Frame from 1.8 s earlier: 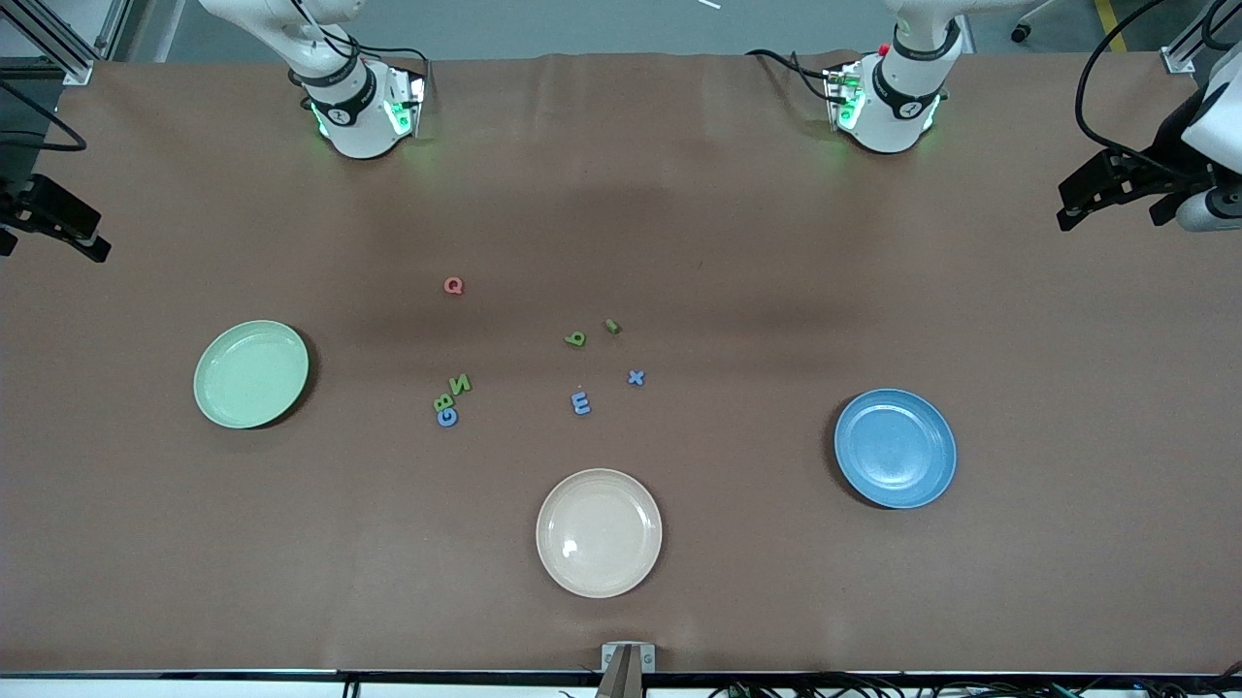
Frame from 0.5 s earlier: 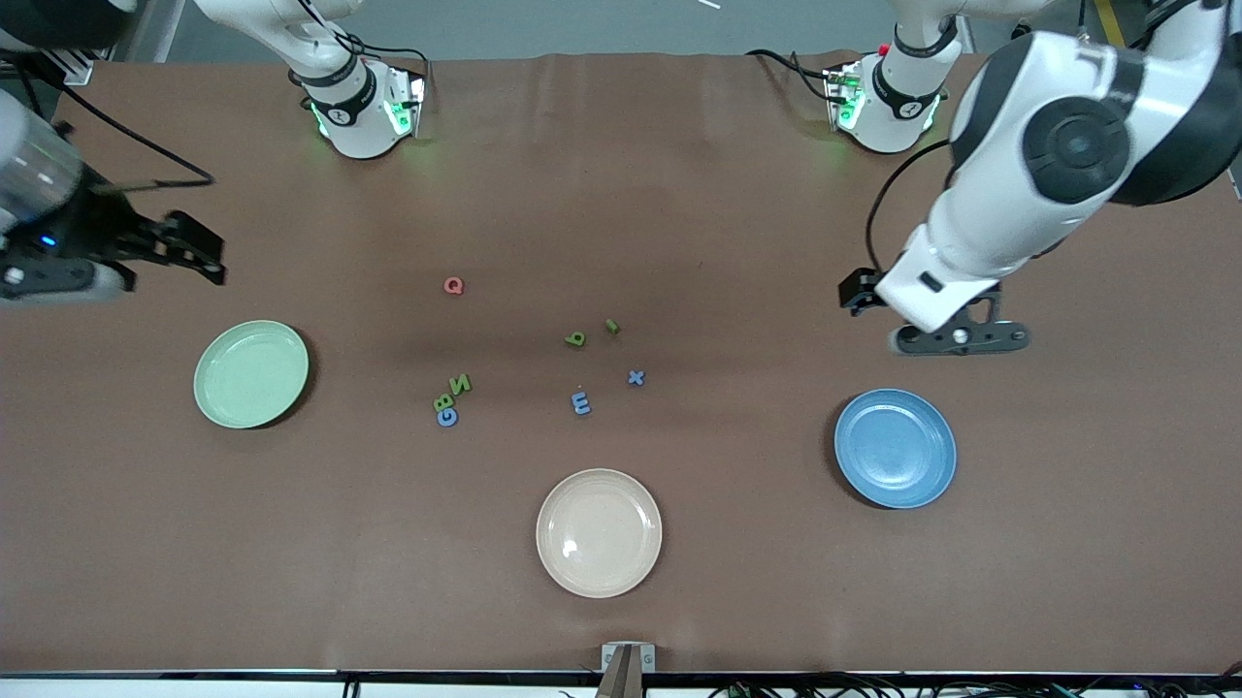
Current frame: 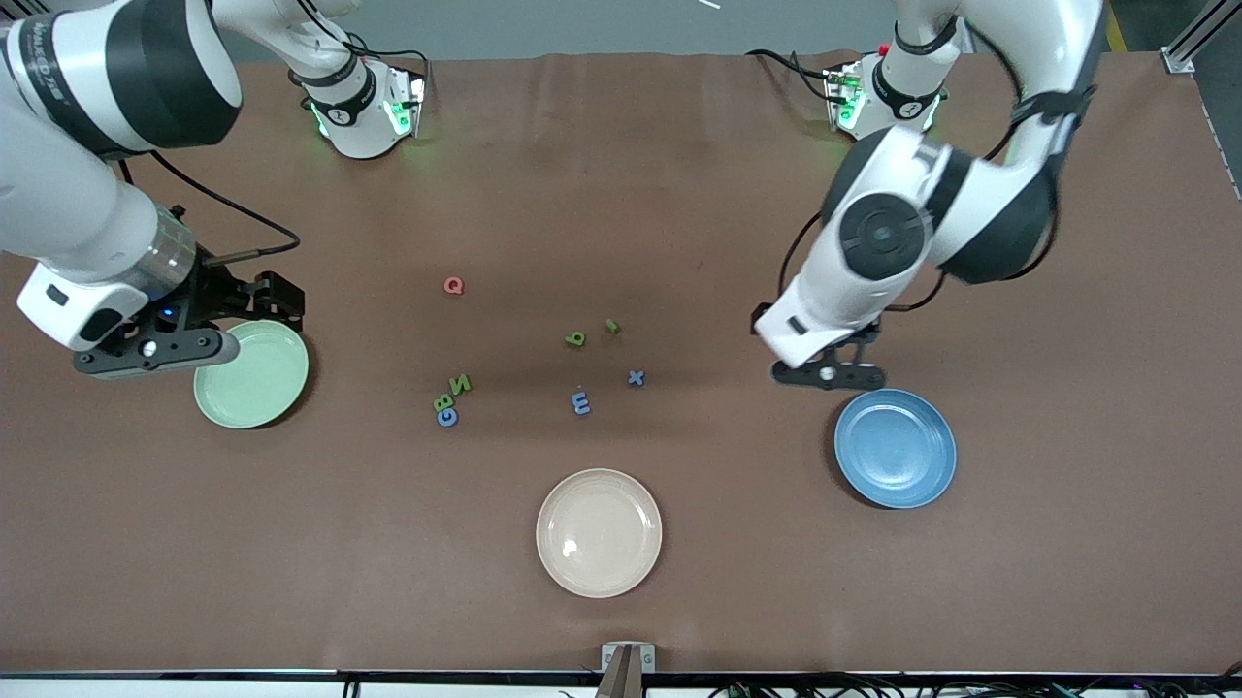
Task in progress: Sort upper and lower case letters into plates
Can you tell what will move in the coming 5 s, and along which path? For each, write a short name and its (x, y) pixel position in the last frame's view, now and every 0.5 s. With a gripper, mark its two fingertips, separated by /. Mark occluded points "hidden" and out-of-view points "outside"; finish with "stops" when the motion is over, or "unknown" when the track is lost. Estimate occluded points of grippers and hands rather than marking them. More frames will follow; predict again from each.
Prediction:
blue letter G: (448, 417) (448, 417) (448, 417) (448, 417) (448, 417) (448, 417) (448, 417) hidden hidden (215, 377) (228, 370)
robot's left gripper: (769, 337)/(834, 342) (679, 367)/(731, 370) (638, 375)/(678, 379) (624, 375)/(659, 380) (624, 371)/(657, 377) (625, 369)/(652, 373) (631, 373)/(644, 376) (646, 396)/(660, 398) (775, 448)/(791, 447) (876, 431)/(891, 426) (919, 424)/(933, 418)
robot's right gripper: (221, 335)/(297, 324) (292, 384)/(361, 369) (378, 429)/(433, 415) (424, 427)/(473, 414) (428, 419)/(472, 408) (440, 419)/(459, 414) (440, 422)/(458, 417) (363, 412)/(383, 407) (228, 392)/(247, 385) (197, 379)/(215, 372) (225, 369)/(242, 362)

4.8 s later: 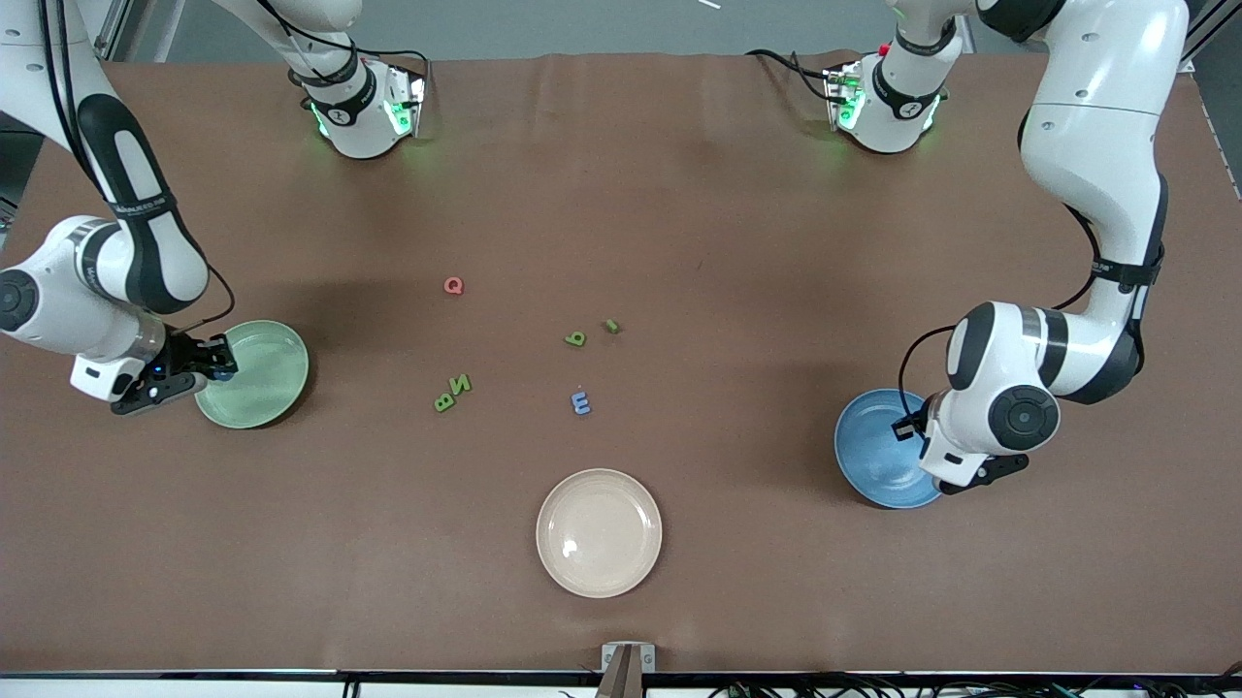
robot's left gripper: (912, 422)/(926, 416) (920, 430)/(934, 424) (895, 437)/(935, 421) (804, 421)/(853, 400) (688, 376)/(729, 347) (624, 348)/(651, 318) (604, 336)/(625, 310) (606, 334)/(619, 318) (625, 341)/(628, 337) (738, 387)/(742, 383) (882, 421)/(886, 417)
robot's right gripper: (215, 375)/(232, 368) (229, 363)/(246, 357) (231, 360)/(248, 353) (231, 360)/(251, 352) (214, 374)/(257, 357) (271, 386)/(319, 384) (334, 382)/(377, 405) (372, 388)/(412, 417) (421, 393)/(455, 425) (432, 403)/(456, 427) (438, 404)/(454, 420)

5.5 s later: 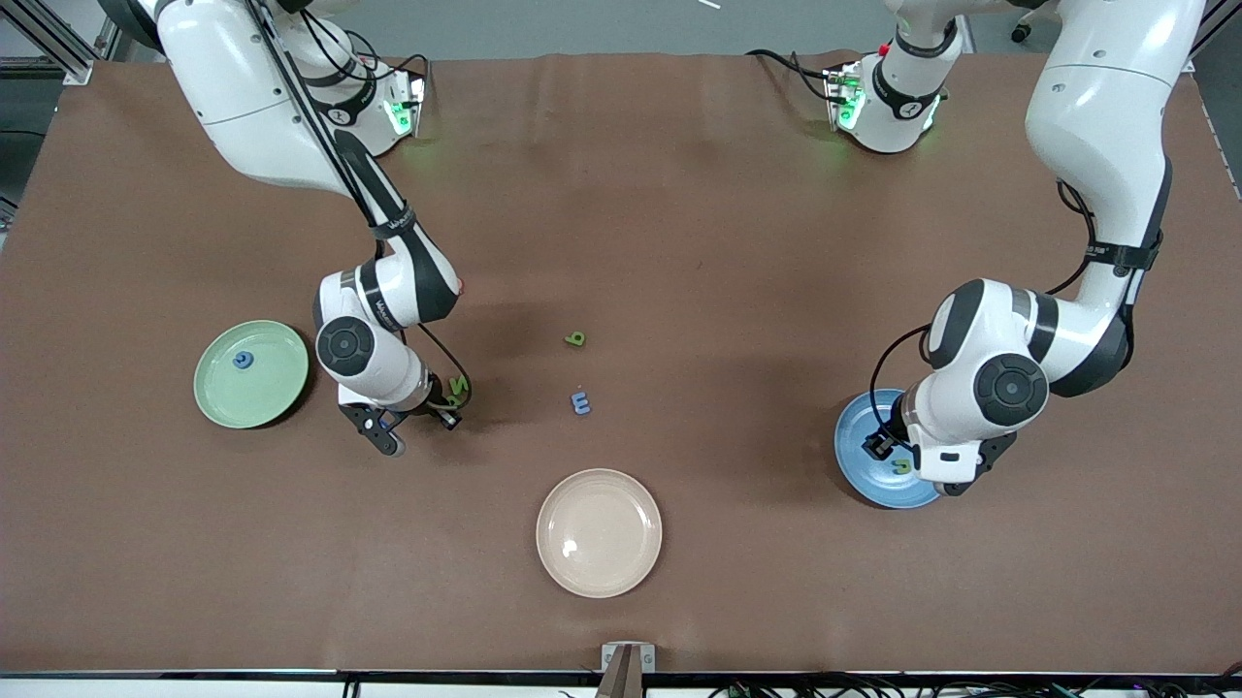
green letter B: (443, 401) hidden hidden hidden hidden hidden (272, 376) stops
robot's left gripper: (873, 442)/(901, 415) (803, 431)/(843, 394) (684, 391)/(722, 360) (617, 371)/(635, 340) (585, 359)/(598, 328) (574, 351)/(586, 323) (571, 346)/(582, 321) (570, 342)/(579, 324) (581, 352)/(588, 340) (666, 385)/(673, 372) (798, 418)/(808, 405)
robot's right gripper: (442, 406)/(451, 415) (394, 398)/(406, 405) (297, 390)/(310, 393) (257, 387)/(270, 388) (261, 381)/(273, 382) (249, 377)/(289, 378) (296, 375)/(349, 370) (394, 405)/(443, 382) (434, 408)/(478, 383) (440, 405)/(479, 383) (442, 401)/(477, 380)

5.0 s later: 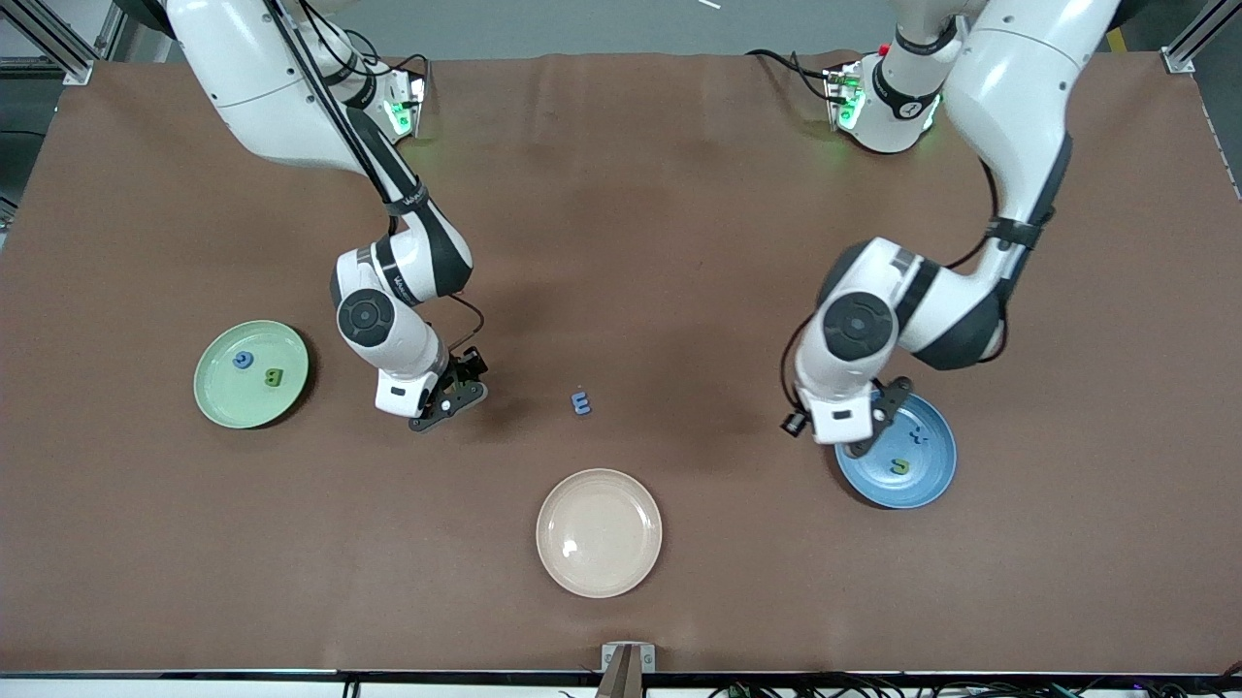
robot's left gripper: (800, 418)/(810, 405) (879, 424)/(888, 412) (873, 432)/(894, 402) (789, 439)/(814, 392) (687, 429)/(717, 385) (621, 424)/(657, 390) (576, 418)/(610, 394) (566, 409)/(596, 390) (570, 411)/(595, 396) (568, 413)/(591, 399) (567, 413)/(581, 405)
robot's right gripper: (442, 401)/(477, 381) (447, 398)/(472, 383) (448, 397)/(467, 386) (438, 393)/(453, 384) (313, 387)/(331, 379) (230, 378)/(247, 368) (251, 368)/(267, 359) (264, 361)/(279, 352) (266, 357)/(283, 347) (235, 379)/(276, 355) (273, 382)/(321, 354)

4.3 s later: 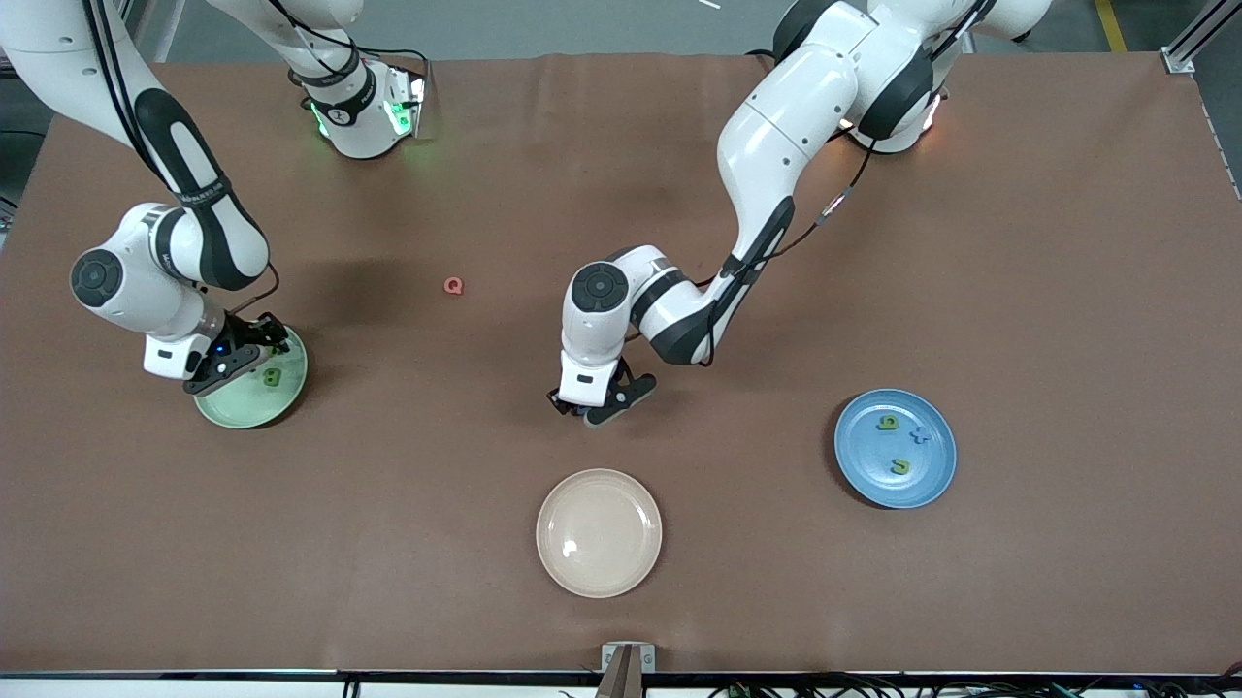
red letter Q: (454, 285) (454, 285) (454, 285) (454, 285) hidden hidden (454, 285) (454, 285) hidden hidden (342, 349)
robot's left gripper: (572, 411)/(594, 397) (565, 413)/(585, 401) (569, 414)/(582, 405) (589, 418)/(602, 408) (639, 426)/(653, 416) (794, 417)/(809, 407) (884, 424)/(898, 414) (888, 442)/(901, 432) (882, 456)/(918, 428) (918, 436)/(970, 409) (973, 387)/(1039, 363)
robot's right gripper: (252, 367)/(283, 349) (243, 379)/(291, 352) (325, 370)/(374, 350) (386, 342)/(436, 337) (431, 317)/(478, 314) (436, 303)/(482, 299) (432, 297)/(476, 294) (437, 291)/(474, 288) (448, 291)/(467, 289) (440, 298)/(458, 298) (325, 356)/(345, 352)

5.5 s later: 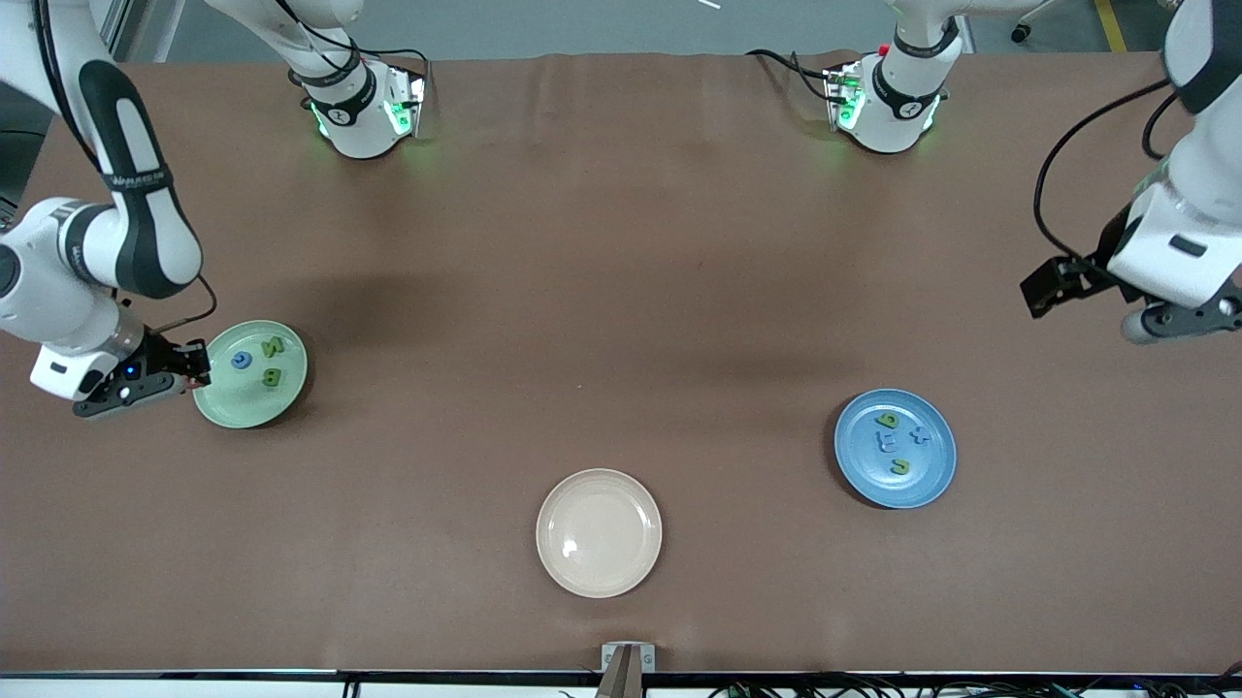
red letter Q: (198, 380) (213, 399) (233, 399) (245, 395) stops
robot's left gripper: (1034, 314)/(1119, 299) (1057, 233)/(1145, 225) (1067, 220)/(1153, 211) (1062, 228)/(1146, 219) (1061, 235)/(1145, 226) (1064, 242)/(1149, 234) (1062, 249)/(1146, 241) (1065, 249)/(1149, 241) (1067, 253)/(1151, 245) (1079, 252)/(1165, 244) (1075, 231)/(1161, 225)
robot's right gripper: (186, 387)/(208, 379) (205, 408)/(225, 400) (223, 403)/(242, 395) (237, 400)/(255, 391) (214, 417)/(257, 397) (181, 392)/(238, 384) (107, 327)/(179, 328) (18, 289)/(107, 291) (1, 281)/(94, 284) outside/(68, 282) (4, 270)/(86, 274)

